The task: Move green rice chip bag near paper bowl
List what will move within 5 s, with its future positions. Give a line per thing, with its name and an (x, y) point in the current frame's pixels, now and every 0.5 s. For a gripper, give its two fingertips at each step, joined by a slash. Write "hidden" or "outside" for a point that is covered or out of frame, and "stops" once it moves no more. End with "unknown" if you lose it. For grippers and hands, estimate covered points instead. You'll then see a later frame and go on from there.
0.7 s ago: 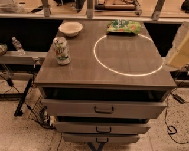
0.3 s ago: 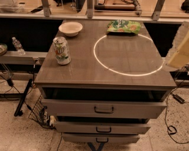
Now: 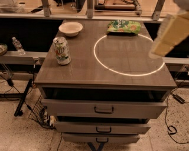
robot gripper with yellow fingers: (152, 56)/(153, 49) (131, 42)/(132, 36) (124, 36)/(124, 31) (125, 36)/(126, 31) (135, 34)/(134, 30) (141, 32)/(140, 28) (140, 30)/(139, 27) (133, 29)/(132, 26) (127, 28)/(127, 25) (123, 29)/(124, 25) (124, 31)/(125, 26)

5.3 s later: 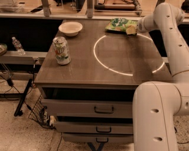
green rice chip bag: (122, 25) (121, 24) (116, 19) (112, 21) (106, 23) (102, 25) (98, 27) (95, 28) stops
robot gripper with yellow fingers: (126, 32)/(126, 26) (127, 30)/(126, 26) (124, 21)/(124, 17) (120, 23)/(119, 19) (114, 24)/(114, 21) (110, 27)/(109, 23) (105, 29)/(105, 25) (102, 30)/(102, 26) (101, 30)/(101, 26) (98, 33)/(98, 26) (100, 28)/(101, 23)

